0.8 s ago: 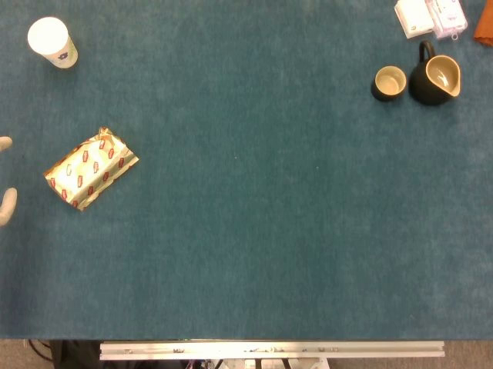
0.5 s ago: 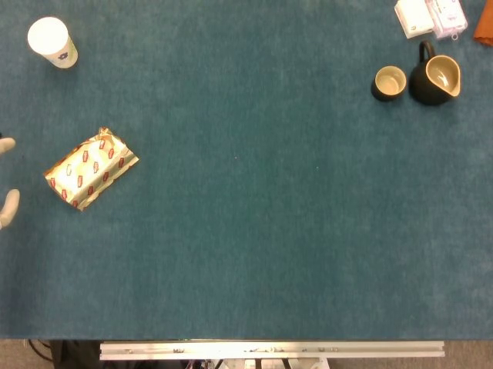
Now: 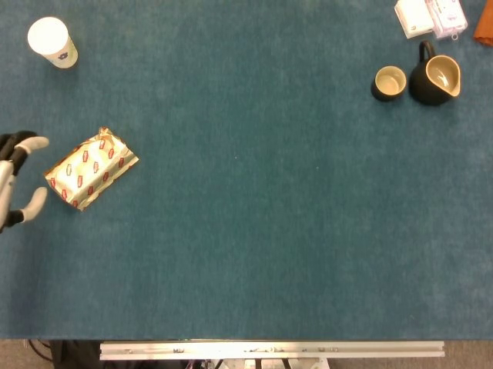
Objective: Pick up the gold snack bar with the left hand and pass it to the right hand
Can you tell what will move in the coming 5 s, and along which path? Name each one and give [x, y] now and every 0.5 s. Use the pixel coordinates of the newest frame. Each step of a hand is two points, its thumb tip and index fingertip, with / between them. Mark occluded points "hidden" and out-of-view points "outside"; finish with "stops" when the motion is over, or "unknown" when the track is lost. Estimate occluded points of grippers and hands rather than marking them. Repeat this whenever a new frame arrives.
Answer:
gold snack bar: [91, 169] [91, 169] [91, 169] [91, 169] [94, 182] [95, 185] [95, 185] [95, 185] [99, 182] [112, 172] [146, 171]
left robot hand: [42, 190]/[46, 141] [80, 192]/[80, 135] [112, 192]/[111, 128] [124, 183]/[127, 120] [136, 214]/[150, 150] [108, 210]/[120, 145] [76, 214]/[81, 151] [70, 215]/[70, 156] [77, 211]/[76, 161] [92, 199]/[88, 158] [128, 197]/[125, 157]

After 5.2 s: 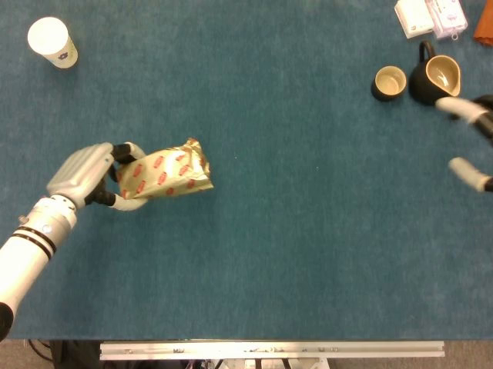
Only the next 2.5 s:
gold snack bar: [164, 172] [204, 180] [226, 192] [232, 201] [238, 201] [258, 195]
left robot hand: [146, 199]/[144, 157] [183, 206]/[184, 162] [204, 216]/[207, 171] [209, 225]/[214, 178] [201, 223]/[211, 173] [171, 210]/[180, 142]
right robot hand: [453, 162]/[438, 103] [341, 202]/[298, 143] [287, 209]/[231, 160] [268, 214]/[213, 171] [266, 204]/[233, 182] [287, 194]/[255, 168]

